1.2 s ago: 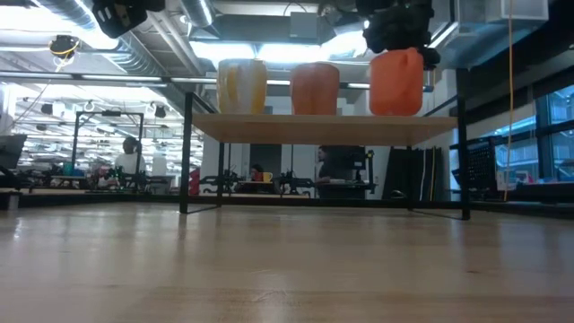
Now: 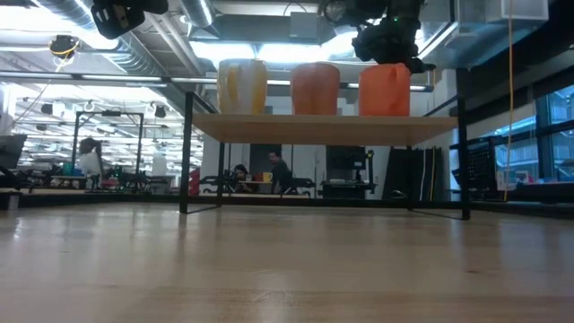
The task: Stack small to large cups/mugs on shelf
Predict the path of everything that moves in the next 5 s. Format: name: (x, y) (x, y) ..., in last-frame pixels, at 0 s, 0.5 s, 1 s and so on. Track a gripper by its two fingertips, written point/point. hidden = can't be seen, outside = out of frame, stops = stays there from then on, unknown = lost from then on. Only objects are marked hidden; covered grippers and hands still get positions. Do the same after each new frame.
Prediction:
robot's left gripper: (166, 11)/(166, 11) (161, 18)/(161, 18) (178, 1)/(178, 1) outside outside outside (123, 10)/(123, 10) (127, 13)/(127, 13) (128, 24)/(128, 24) (135, 44)/(135, 44) (142, 59)/(142, 59)
robot's right gripper: (391, 97)/(392, 98) (386, 93)/(389, 96) (374, 9)/(377, 15) outside outside outside outside outside outside (468, 21)/(463, 27) (482, 13)/(474, 21)

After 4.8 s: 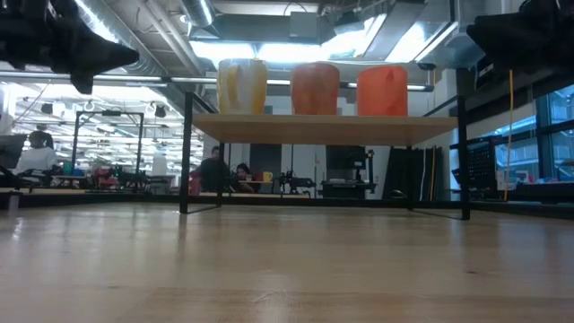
robot's left gripper: (140, 55)/(140, 55) (141, 59)/(141, 59) (139, 70)/(139, 70) stops
robot's right gripper: (478, 13)/(471, 21) (483, 29)/(475, 36) (499, 48)/(488, 55) stops

